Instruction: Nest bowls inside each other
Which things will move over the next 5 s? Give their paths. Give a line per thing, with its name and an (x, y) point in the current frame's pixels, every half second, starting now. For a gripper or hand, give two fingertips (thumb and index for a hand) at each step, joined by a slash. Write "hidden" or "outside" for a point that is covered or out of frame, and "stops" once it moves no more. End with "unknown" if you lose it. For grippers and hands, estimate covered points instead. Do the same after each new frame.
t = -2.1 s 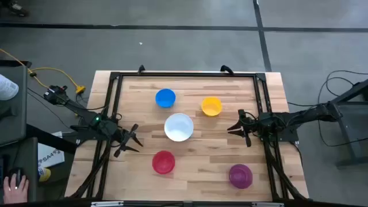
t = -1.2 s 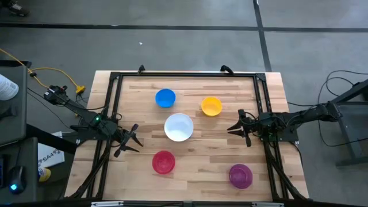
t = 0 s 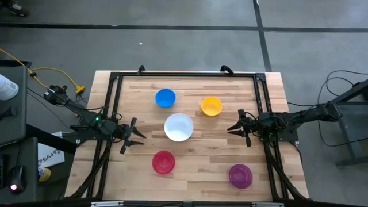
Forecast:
robot's left gripper: (147, 137)/(145, 143) (149, 123)/(149, 129) (164, 118)/(163, 124) (163, 103)/(163, 108) (164, 103)/(163, 108) (165, 102)/(164, 106) (165, 102)/(164, 106) (165, 103)/(164, 108) (165, 103)/(165, 108) (163, 104)/(163, 108) (162, 104)/(161, 108)

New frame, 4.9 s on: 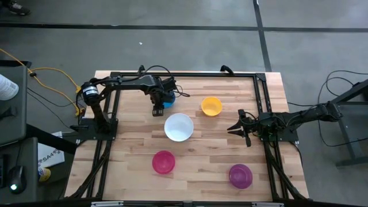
blue bowl: (166, 98) (164, 97) (163, 97) (163, 97) (163, 95) (166, 96) (171, 101) (174, 109) (177, 122) (179, 125) (179, 124)
robot's left gripper: (162, 104)/(161, 108) (162, 106)/(162, 106) (162, 106)/(162, 106) (162, 106)/(162, 106) (161, 104)/(161, 104) (165, 103)/(165, 103) (169, 108)/(169, 108) (171, 118)/(171, 118) (174, 131)/(174, 131) (175, 134)/(175, 134) (178, 132)/(178, 132)

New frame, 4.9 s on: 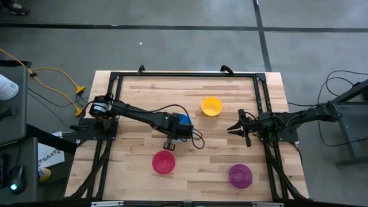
robot's left gripper: (178, 132)/(178, 132) (176, 133)/(176, 133) (177, 134)/(177, 134) (177, 134)/(177, 135) (177, 133)/(177, 134) (174, 131)/(174, 133) (171, 139)/(171, 140) (166, 143)/(166, 144) (163, 145)/(162, 150) (166, 148)/(165, 153) (168, 148)/(167, 153)

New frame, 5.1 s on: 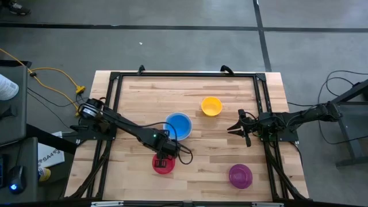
pink bowl: (163, 162) (163, 162) (163, 162) (163, 163) (162, 163) (160, 163) (159, 163) (157, 159) (160, 152) (164, 145) (166, 137)
robot's left gripper: (168, 148)/(168, 153) (167, 148)/(167, 153) (166, 149)/(166, 153) (166, 150)/(166, 152) (165, 152)/(165, 152) (165, 152)/(165, 152) (162, 151)/(162, 151) (161, 147)/(161, 147) (163, 139)/(163, 139) (166, 133)/(166, 133) (169, 125)/(169, 125)

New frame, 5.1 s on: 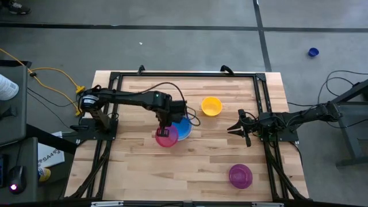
pink bowl: (167, 136) (170, 127) (174, 124) (176, 124) (176, 125) (175, 126) (176, 126) stops
hand on the right: outside outside outside outside outside (315, 11)/(318, 20) (310, 47)/(312, 51) outside outside outside outside
robot's left gripper: (170, 123)/(170, 123) (171, 115)/(171, 115) (177, 113)/(177, 113) (181, 113)/(181, 113) (180, 114)/(180, 114) (180, 115)/(180, 115) (180, 116)/(180, 117) (180, 118)/(180, 119) (181, 117)/(180, 120) (183, 120)/(182, 122) (178, 128)/(177, 131)

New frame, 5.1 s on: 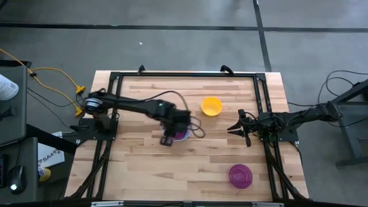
robot's left gripper: (176, 131)/(175, 134) (167, 141)/(166, 144) (158, 142)/(156, 145) (151, 139)/(150, 142) (149, 138)/(148, 141) stops

